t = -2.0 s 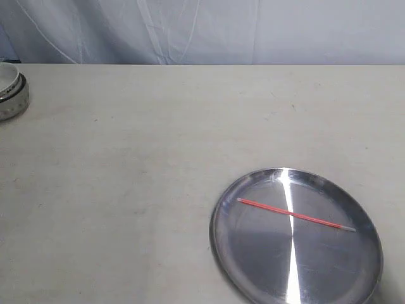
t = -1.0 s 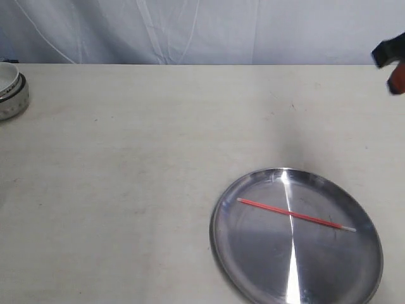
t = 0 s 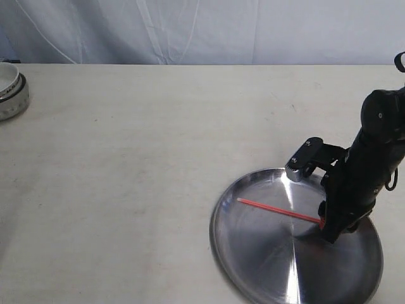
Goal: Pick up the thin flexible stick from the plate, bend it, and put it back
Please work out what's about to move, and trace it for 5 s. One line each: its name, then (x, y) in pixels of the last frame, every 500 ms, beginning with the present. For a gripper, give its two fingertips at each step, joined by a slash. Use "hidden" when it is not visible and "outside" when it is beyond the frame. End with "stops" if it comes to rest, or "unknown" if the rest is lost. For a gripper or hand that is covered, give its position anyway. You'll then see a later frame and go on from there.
thin orange flexible stick: (296, 215) (297, 214) (301, 203) (302, 187) (286, 161) (241, 148) (189, 159) (138, 168) (120, 159) (113, 138) (111, 130)
robot's left gripper: outside outside outside outside (19, 166)/(15, 149) (70, 130)/(76, 109) (99, 117)/(109, 97) (104, 118)/(113, 101) (107, 108)/(108, 106) (100, 96)/(101, 94) (102, 90)/(103, 88)
robot's right gripper: (325, 238)/(335, 219) (326, 239)/(333, 226) (331, 232)/(332, 230) (330, 213)/(331, 211) (314, 192)/(316, 190) (270, 193)/(271, 191) (217, 206)/(218, 204) (165, 220)/(167, 218) (149, 212)/(151, 209) (139, 182)/(166, 162) (119, 189)/(149, 168)

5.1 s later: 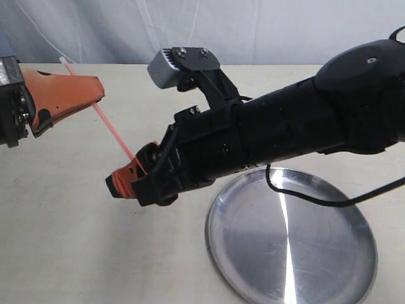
thin orange flexible stick: (111, 129) (121, 121) (131, 112) (143, 104) (154, 98) (161, 94) (162, 94) (162, 94) (162, 93) (166, 91) (171, 88)
robot's left gripper: (102, 90)/(103, 88) (101, 89)/(102, 87) (106, 86)/(107, 85) (125, 105)/(127, 103) (146, 105)/(148, 104) (153, 107)/(155, 106) (158, 110)/(160, 109) (161, 108)/(163, 107) (162, 108)/(164, 108) (166, 111)/(168, 110) (175, 105)/(177, 104)
robot's right gripper: (108, 187)/(139, 165) (119, 155)/(121, 154) (128, 128)/(130, 128) (146, 106)/(148, 106) (155, 95)/(157, 95) (158, 92)/(160, 92) (155, 90)/(158, 90) (153, 85)/(155, 85) (149, 86)/(152, 86) (148, 86)/(150, 87) (155, 83)/(158, 83)

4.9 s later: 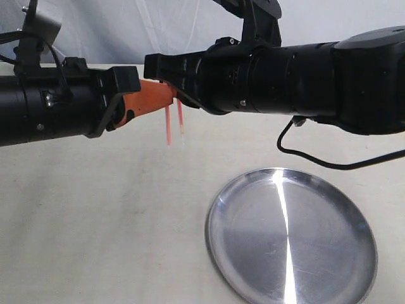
thin orange flexible stick: (171, 88) (172, 88) (173, 86) (184, 73) (209, 42) (240, 28) (297, 77) (297, 151) (297, 225) stops
robot's left gripper: (175, 105)/(177, 104) (175, 104)/(177, 103) (175, 100)/(177, 99) (178, 109)/(186, 106) (175, 117)/(198, 110) (154, 118)/(177, 111) (139, 113)/(161, 104) (128, 106)/(152, 96) (127, 105)/(151, 96) (52, 23)/(52, 23) outside
robot's right gripper: (155, 83)/(157, 83) (156, 82)/(158, 82) (160, 79)/(162, 79) (160, 70)/(162, 71) (172, 58)/(175, 58) (238, 33)/(240, 33) (297, 89)/(299, 88) (296, 187)/(298, 186) (287, 214)/(317, 194) (339, 74)/(339, 74) outside

